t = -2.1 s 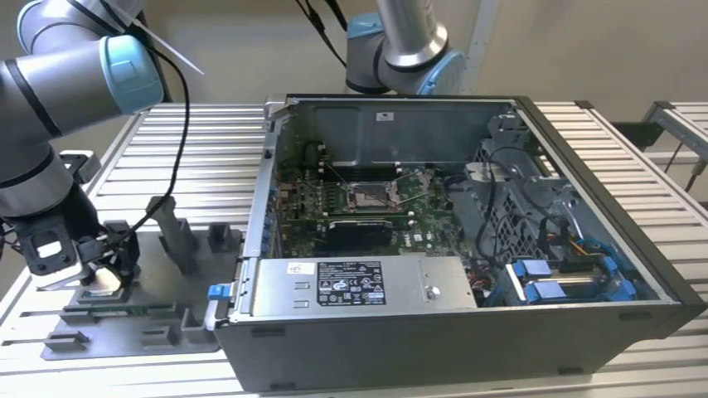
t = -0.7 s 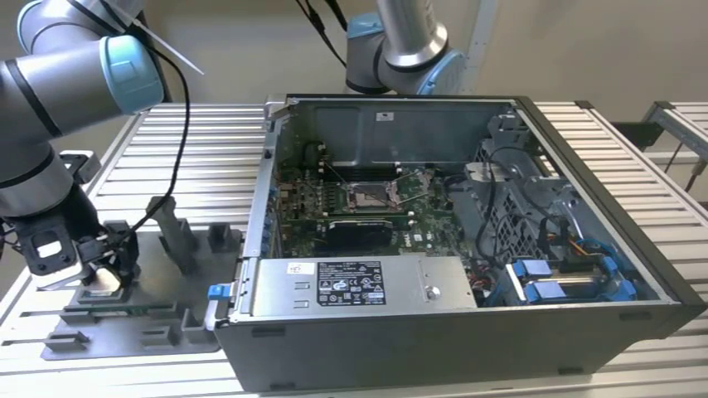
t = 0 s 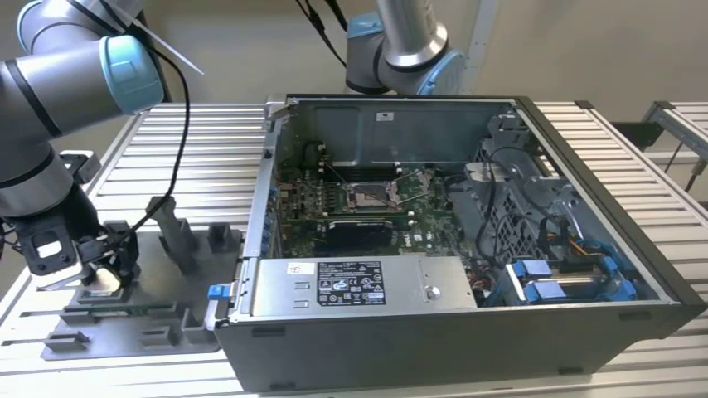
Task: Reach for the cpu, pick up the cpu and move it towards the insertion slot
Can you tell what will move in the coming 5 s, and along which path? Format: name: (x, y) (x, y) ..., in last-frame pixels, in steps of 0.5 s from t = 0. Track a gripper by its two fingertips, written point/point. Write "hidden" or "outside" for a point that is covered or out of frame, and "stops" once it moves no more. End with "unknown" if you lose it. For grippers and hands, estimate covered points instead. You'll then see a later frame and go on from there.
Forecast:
silver square CPU: (104, 283) (103, 282) (101, 280) (99, 277) (97, 274) (95, 272) (93, 269) (91, 267) (88, 264) (86, 262) (84, 260)
gripper: (106, 279)/(106, 279) (106, 278)/(106, 278) (104, 276)/(104, 276) (102, 273)/(102, 273) (100, 271)/(100, 271) (98, 268)/(98, 268) (96, 266)/(96, 266) (94, 263)/(94, 263) (93, 262)/(93, 262) stops

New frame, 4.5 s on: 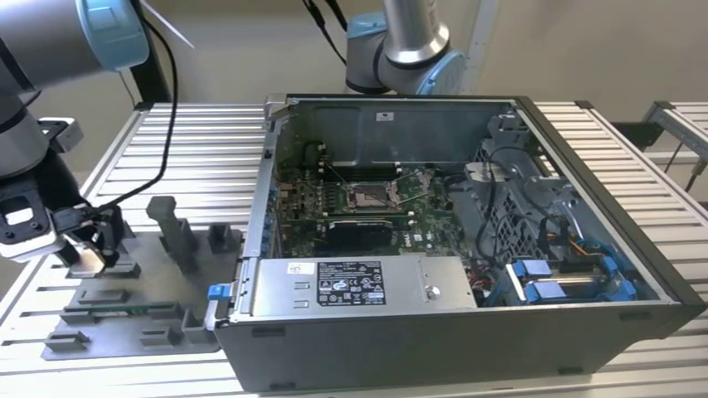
silver square CPU: (86, 262) (84, 260) (81, 257) (78, 254) (76, 251) (73, 248) (71, 245) (69, 242) (66, 239) (64, 236) (60, 232)
gripper: (91, 261)/(91, 261) (89, 258)/(89, 258) (86, 254)/(86, 254) (84, 252)/(84, 252) (82, 248)/(82, 248) (80, 245)/(80, 245) (77, 242)/(77, 242) (75, 239)/(75, 239) (73, 236)/(73, 236) (70, 233)/(70, 233) (68, 230)/(68, 230)

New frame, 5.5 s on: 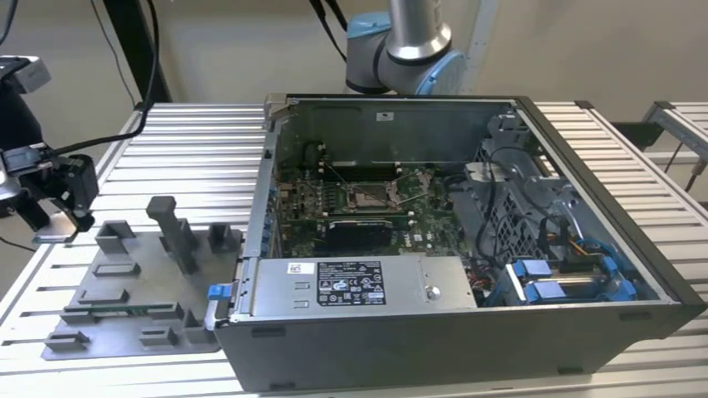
silver square CPU: (56, 229) (53, 224) (50, 219) (46, 215) (43, 212) (40, 207) (36, 203) (32, 199) (28, 195) (24, 190) (20, 185)
gripper: (65, 226)/(65, 226) (62, 222)/(62, 222) (59, 218)/(59, 218) (56, 214)/(56, 214) (53, 210)/(53, 210) (50, 206)/(50, 206) (47, 202)/(47, 202) (44, 198)/(44, 198) (40, 194)/(40, 194) (37, 189)/(37, 189) (34, 185)/(34, 185)

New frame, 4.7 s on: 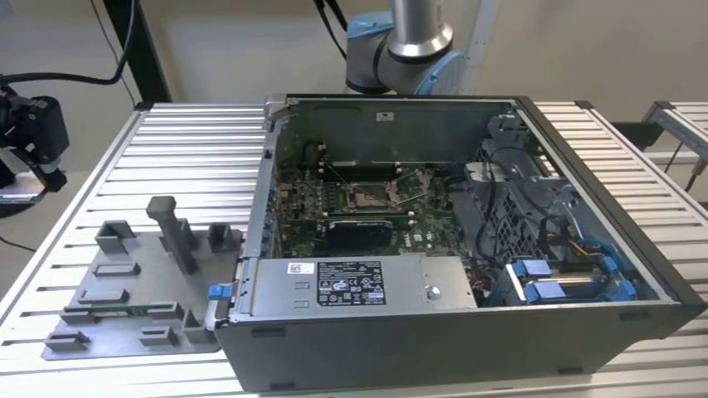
silver square CPU: (22, 188) (20, 184) (19, 183) (18, 180) (17, 177) (20, 177) (22, 177) (27, 177) (33, 177) (39, 177) (46, 176)
gripper: (35, 187)/(35, 187) (32, 183)/(32, 183) (29, 179)/(29, 179) (27, 177)/(27, 177) (27, 177)/(27, 177) (28, 177)/(28, 177) (34, 177)/(34, 177) (42, 177)/(42, 177) (48, 177)/(48, 177) (54, 177)/(54, 177) (60, 177)/(60, 177)

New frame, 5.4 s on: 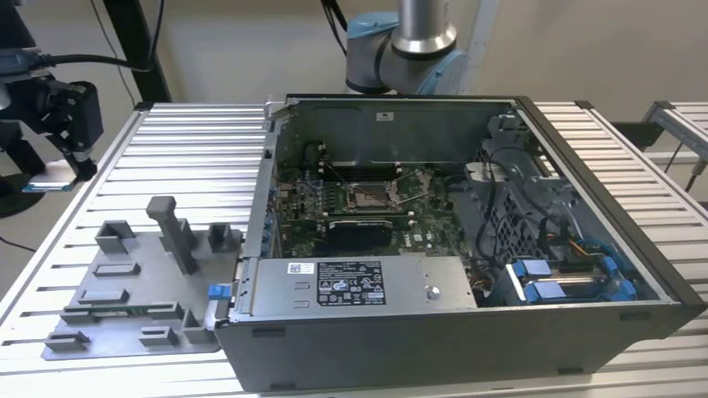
silver square CPU: (53, 176) (63, 175) (73, 175) (84, 175) (95, 175) (106, 174) (117, 173) (128, 173) (139, 172) (151, 172) (163, 171)
gripper: (67, 177)/(67, 177) (76, 177)/(76, 177) (86, 177)/(86, 177) (97, 177)/(97, 177) (108, 177)/(108, 177) (119, 177)/(119, 177) (130, 177)/(130, 177) (142, 177)/(142, 177) (154, 177)/(154, 177) (166, 176)/(166, 176) (178, 176)/(178, 176)

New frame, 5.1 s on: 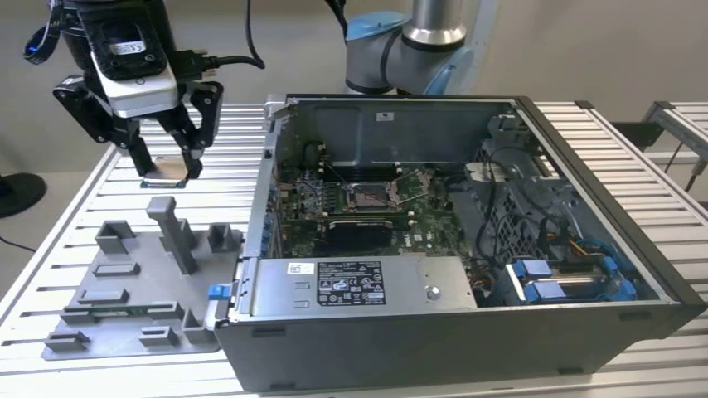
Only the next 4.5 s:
silver square CPU: (166, 171) (185, 171) (195, 170) (203, 170) (213, 170) (224, 170) (236, 169) (245, 169) (255, 168) (264, 168)
gripper: (181, 176)/(181, 176) (196, 176)/(196, 176) (207, 176)/(207, 176) (215, 176)/(215, 176) (225, 176)/(225, 176) (236, 176)/(236, 176) (247, 175)/(247, 175) (257, 175)/(257, 175) (266, 175)/(266, 175) (275, 175)/(275, 175)

